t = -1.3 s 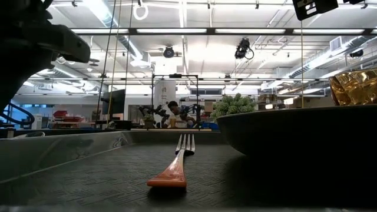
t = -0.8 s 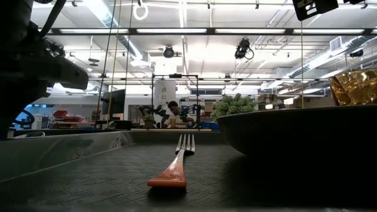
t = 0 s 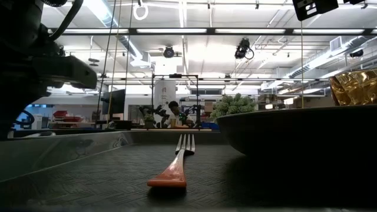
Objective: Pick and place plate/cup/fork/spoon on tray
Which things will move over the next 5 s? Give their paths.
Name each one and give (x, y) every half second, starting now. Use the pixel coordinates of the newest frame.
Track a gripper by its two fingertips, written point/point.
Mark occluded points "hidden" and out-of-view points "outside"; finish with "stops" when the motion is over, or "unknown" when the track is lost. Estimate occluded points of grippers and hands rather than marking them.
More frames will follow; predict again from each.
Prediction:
spoon with yellow handle: (11, 141) (39, 126) (73, 115) (104, 117) (105, 137) (108, 151) (113, 160) stops
robot's left gripper: outside (38, 133)/(48, 132) (101, 120)/(110, 117) (131, 131)/(141, 127) (136, 145)/(147, 141) (130, 147)/(144, 143) (128, 131)/(154, 121) (215, 66)/(226, 52) (242, 47)/(247, 46) (218, 23)/(221, 23) (176, 36)/(174, 34)
robot's right gripper: outside outside outside/(317, 1) outside/(318, 3) outside/(320, 2) outside/(319, 5) outside/(320, 5) outside outside/(285, 5) (294, 11)/(291, 17) (298, 22)/(293, 29)

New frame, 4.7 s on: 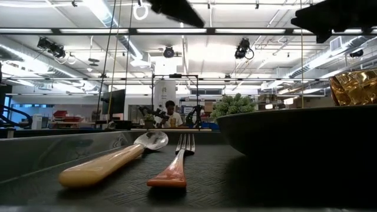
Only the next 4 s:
robot's left gripper: (204, 25)/(204, 24) (158, 32)/(157, 30) (122, 15)/(120, 13) (92, 3)/(92, 3) (61, 2)/(61, 2) stops
robot's right gripper: (296, 14)/(292, 21) (298, 27)/(294, 34) (295, 34)/(295, 40) stops

